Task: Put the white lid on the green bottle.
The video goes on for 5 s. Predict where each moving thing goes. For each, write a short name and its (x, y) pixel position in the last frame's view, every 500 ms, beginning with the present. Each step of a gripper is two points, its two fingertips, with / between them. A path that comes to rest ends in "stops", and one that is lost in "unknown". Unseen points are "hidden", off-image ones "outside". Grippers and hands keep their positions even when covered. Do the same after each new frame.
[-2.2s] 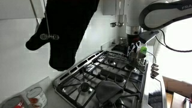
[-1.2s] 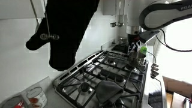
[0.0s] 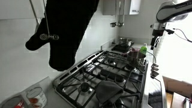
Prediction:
gripper: (155, 47)/(152, 50) (160, 50)/(158, 52) (160, 50)/(158, 52) (160, 50)/(158, 52) (164, 52)/(163, 54) (162, 54)/(161, 56) (161, 55)/(160, 57) (159, 57)/(159, 59) (157, 58)/(156, 60) (153, 57)/(152, 60) (150, 59)/(149, 61)

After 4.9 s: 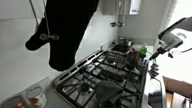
gripper: (150, 59)/(149, 61) (149, 59)/(148, 61) (148, 60)/(148, 61) (149, 60)/(149, 60) (151, 59)/(150, 60) (148, 58)/(147, 60) (146, 58)/(145, 60) (145, 59)/(145, 60) (145, 59)/(145, 60) (147, 59)/(147, 59) (149, 58)/(148, 60)

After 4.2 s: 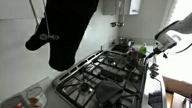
white lid: (146, 59) (147, 59) (147, 59) (149, 58) (154, 53) (159, 48) (160, 44) (157, 42) (153, 42) (149, 42) (147, 42)
gripper: (146, 59)/(145, 60) (148, 58)/(147, 60) (149, 58)/(148, 60) (148, 59)/(148, 60) (153, 56)/(152, 57) (160, 49)/(159, 49) (159, 43)/(159, 43) (158, 43)/(158, 43) (153, 40)/(153, 40) (148, 42)/(148, 43) (146, 42)/(145, 42)

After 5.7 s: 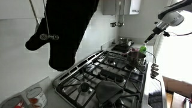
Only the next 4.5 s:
gripper: (145, 42)/(145, 43) (145, 43)/(145, 43) (145, 43)/(144, 43) (144, 43)/(144, 43) (144, 43)/(144, 43) (144, 43)/(144, 44) (145, 43)/(144, 44) (145, 42)/(145, 44) (148, 34)/(148, 37) (158, 27)/(156, 28)

